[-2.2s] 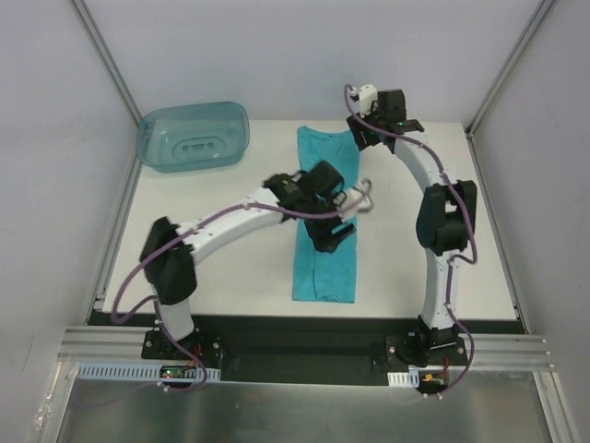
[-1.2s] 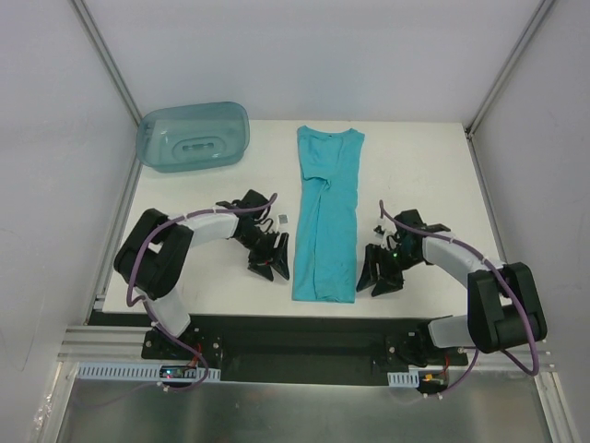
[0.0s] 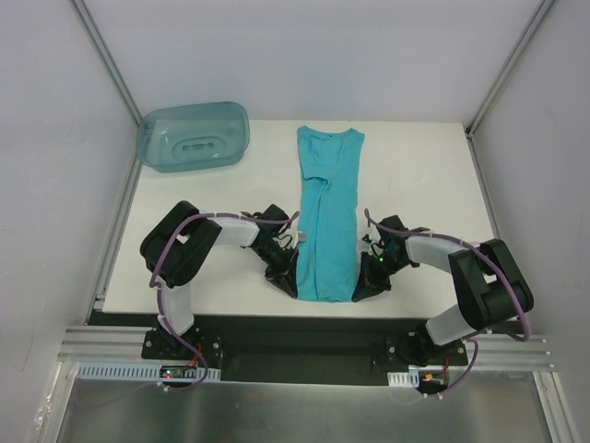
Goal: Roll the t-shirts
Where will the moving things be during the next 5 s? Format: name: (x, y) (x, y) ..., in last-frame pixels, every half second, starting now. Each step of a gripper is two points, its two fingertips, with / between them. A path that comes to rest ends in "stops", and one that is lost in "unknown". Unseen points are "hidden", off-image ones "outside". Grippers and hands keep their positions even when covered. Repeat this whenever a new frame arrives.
turquoise t-shirt: (328, 214) (328, 206) (328, 200) (328, 199) (328, 199) (328, 199) (330, 196) stops
robot's left gripper: (296, 295)/(297, 295) (295, 277)/(296, 277) (296, 252)/(297, 252) (281, 238)/(289, 240) (280, 250)/(282, 267) (302, 256)/(298, 272) (308, 257)/(307, 259) (314, 245)/(314, 246) (309, 242)/(309, 243) (298, 245)/(299, 247) (287, 240)/(289, 259)
robot's right gripper: (353, 299)/(353, 299) (351, 277)/(351, 277) (352, 262)/(353, 262) (353, 229)/(362, 229) (359, 250)/(368, 244) (371, 242)/(380, 235) (378, 230)/(389, 221) (353, 278)/(357, 258) (339, 272)/(343, 251) (335, 254)/(336, 253) (335, 250)/(335, 249)

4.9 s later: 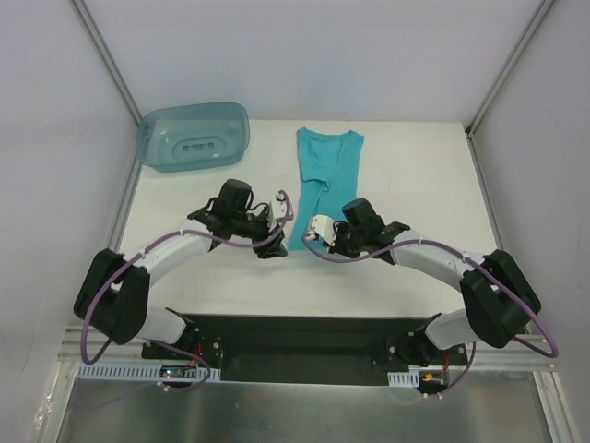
turquoise t-shirt: (326, 192) (327, 194) (327, 195) (327, 197) (327, 202) (326, 208) stops
robot's left gripper: (285, 237)/(288, 253) (294, 237)/(296, 258) (298, 241)/(299, 260) (301, 258)/(301, 259) (298, 252)/(298, 253) (299, 247)/(299, 248) (300, 247)/(300, 247) (297, 251)/(298, 251) (283, 250)/(288, 252) (276, 243)/(279, 259) (304, 251)/(301, 270)
robot's right gripper: (334, 249)/(335, 248) (337, 256)/(337, 255) (339, 258)/(339, 257) (340, 257)/(340, 256) (342, 271)/(342, 270) (344, 262)/(344, 262) (344, 262)/(344, 261) (342, 262)/(342, 262) (340, 265)/(341, 265) (343, 265)/(344, 264) (344, 262)/(344, 261)

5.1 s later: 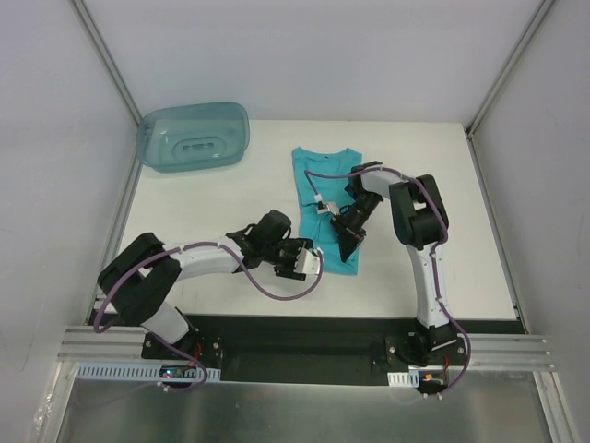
robot's left gripper: (307, 254)/(303, 272) (313, 261)/(312, 263) (317, 254)/(317, 256) (313, 258)/(313, 259) (316, 255)/(316, 256) (314, 242)/(314, 242) (312, 251)/(313, 251) (308, 250)/(309, 250) (278, 232)/(282, 234) (295, 251)/(292, 269) (311, 246)/(307, 262)
robot's right gripper: (343, 261)/(344, 261) (343, 245)/(352, 246) (371, 211)/(385, 181) (354, 279)/(353, 250) (345, 276)/(343, 254) (343, 259)/(343, 257) (347, 269)/(347, 267) (345, 267)/(345, 266) (344, 262)/(344, 262) stops

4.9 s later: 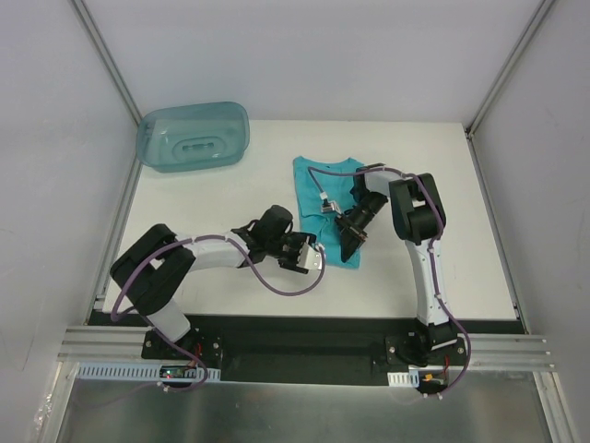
turquoise t-shirt: (328, 213) (329, 211) (330, 208) (328, 211) (327, 213) (326, 218) (324, 226) stops
robot's left gripper: (311, 246)/(307, 262) (316, 248)/(315, 251) (318, 242)/(318, 244) (317, 248)/(317, 250) (317, 247)/(317, 249) (312, 250)/(313, 251) (308, 256)/(308, 256) (280, 248)/(283, 248) (281, 256)/(281, 274) (301, 254)/(297, 272) (305, 253)/(303, 259)
robot's right gripper: (344, 261)/(344, 261) (350, 244)/(352, 243) (373, 264)/(379, 241) (356, 262)/(359, 238) (349, 256)/(349, 247) (347, 264)/(346, 261) (345, 264)/(344, 262) (336, 262)/(336, 261) (335, 262)/(336, 261) (335, 262)/(336, 261) (331, 255)/(336, 255)

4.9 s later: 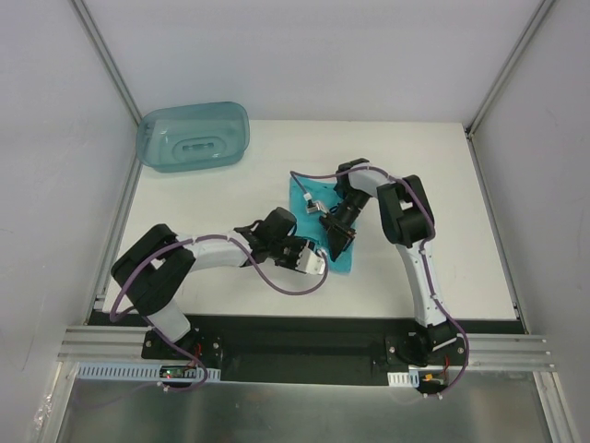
turquoise t-shirt: (321, 226) (324, 222) (321, 227) (320, 230) (318, 231) (318, 236) (319, 242) (318, 243) (318, 243) (319, 241) (324, 238)
robot's left gripper: (304, 253)/(301, 263) (307, 256)/(307, 258) (306, 261)/(306, 263) (306, 263)/(306, 264) (303, 262)/(304, 263) (305, 261)/(305, 262) (295, 257)/(296, 256) (276, 236)/(279, 250) (301, 256)/(297, 277) (306, 256)/(301, 275) (310, 256)/(309, 259)
robot's right gripper: (333, 260)/(336, 260) (399, 187)/(424, 165) (354, 261)/(364, 230) (341, 272)/(344, 240) (339, 266)/(339, 261) (345, 278)/(344, 275) (343, 278)/(342, 276) (340, 273)/(340, 272) (339, 272)/(340, 271) (338, 271)/(339, 270) (353, 235)/(357, 231)

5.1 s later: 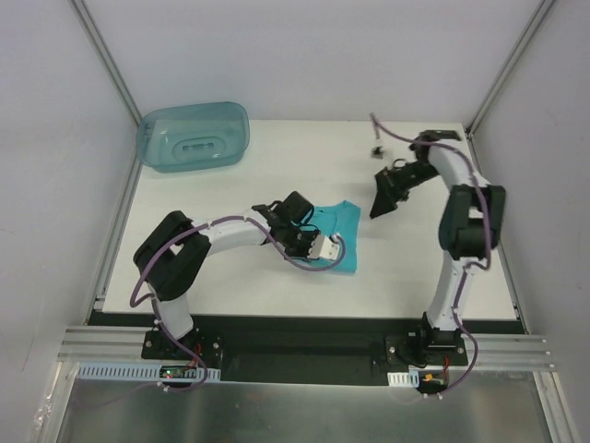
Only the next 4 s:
turquoise t-shirt: (324, 238) (320, 240) (318, 244) (316, 248) (309, 258) (307, 258) (306, 258) (308, 257) (309, 250)
robot's left gripper: (310, 257)/(309, 260) (311, 260)/(311, 263) (310, 265)/(310, 267) (304, 262)/(304, 263) (295, 266)/(296, 265) (266, 227)/(269, 232) (285, 269)/(280, 291) (288, 263)/(283, 277) (288, 265)/(287, 267)
robot's right gripper: (370, 218)/(377, 210) (364, 276)/(369, 242) (345, 282)/(343, 251) (337, 268)/(336, 265) (331, 276)/(330, 274) (330, 273)/(330, 272) (326, 272)/(327, 272) (326, 272)/(327, 271) (332, 245)/(338, 239)

